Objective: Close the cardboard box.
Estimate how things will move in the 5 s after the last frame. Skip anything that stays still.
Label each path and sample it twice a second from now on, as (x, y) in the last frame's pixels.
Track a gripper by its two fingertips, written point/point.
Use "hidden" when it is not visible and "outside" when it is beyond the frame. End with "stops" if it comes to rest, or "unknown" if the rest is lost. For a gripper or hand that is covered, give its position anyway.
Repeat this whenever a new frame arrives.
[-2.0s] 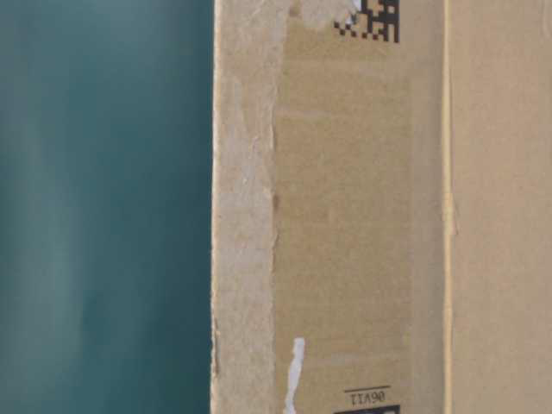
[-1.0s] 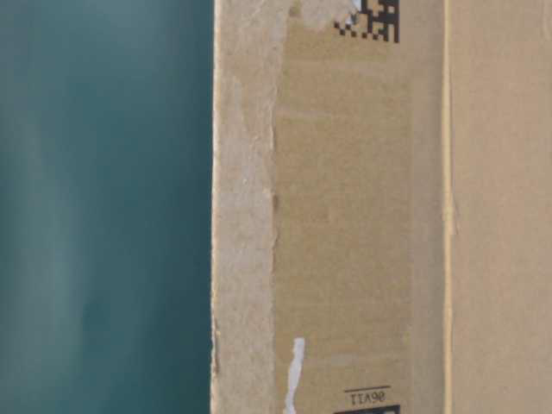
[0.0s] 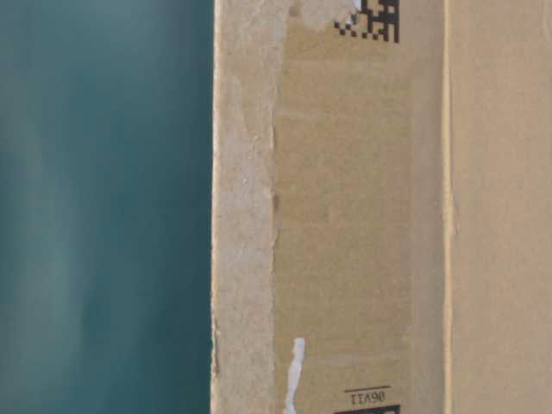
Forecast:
cardboard box: (382, 207) (382, 207) (382, 207) (382, 207) (382, 207) (382, 207) (382, 207) (382, 207) (382, 207) (385, 207) (393, 207)
left gripper: outside outside (298, 319)/(298, 319) (305, 271)/(305, 271) (318, 192)/(318, 192) (329, 159)/(328, 158) (338, 158)/(335, 156) stops
right gripper: outside outside (136, 10)/(132, 10) (136, 10)/(131, 10) (134, 10)/(130, 10) outside outside outside (145, 27)/(131, 31) outside (261, 9)/(249, 12)

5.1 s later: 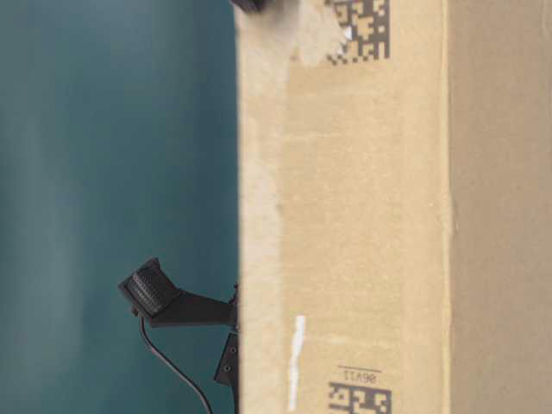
cardboard box: (395, 207) (434, 208) (433, 211) (428, 211) (428, 211) (428, 211) (425, 211) (411, 212) (405, 213) (418, 212) (437, 210)
left gripper: (342, 158)/(338, 155) (342, 158)/(338, 155) (341, 167)/(337, 164) (287, 189)/(283, 186) (242, 213)/(238, 209) (277, 231)/(274, 227) (281, 238)/(279, 234) (256, 245)/(254, 241) (252, 261)/(249, 257) (285, 286)/(282, 282) (331, 308)/(327, 302)
right gripper: (261, 9)/(249, 12) (364, 55)/(350, 62) (391, 69)/(378, 76) (390, 71)/(377, 78) (389, 72)/(376, 79) (389, 73)/(376, 80) (389, 74)/(376, 81) (388, 75)/(375, 82) (386, 76)/(373, 83) stops

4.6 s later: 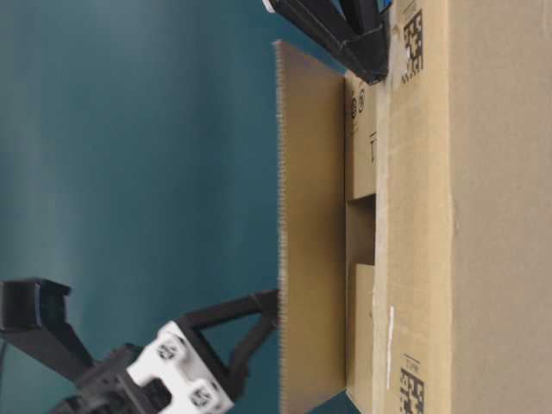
cardboard box: (423, 211) (442, 210) (448, 210) stops
left gripper: (298, 295)/(294, 291) (344, 313)/(339, 307) (362, 320)/(357, 313) (342, 329)/(333, 321) (307, 345)/(295, 337) (339, 367)/(326, 360) (371, 370)/(359, 364) stops
right gripper: (385, 78)/(372, 85) (384, 79)/(371, 85) (375, 85)/(362, 91) (369, 88)/(356, 95) stops

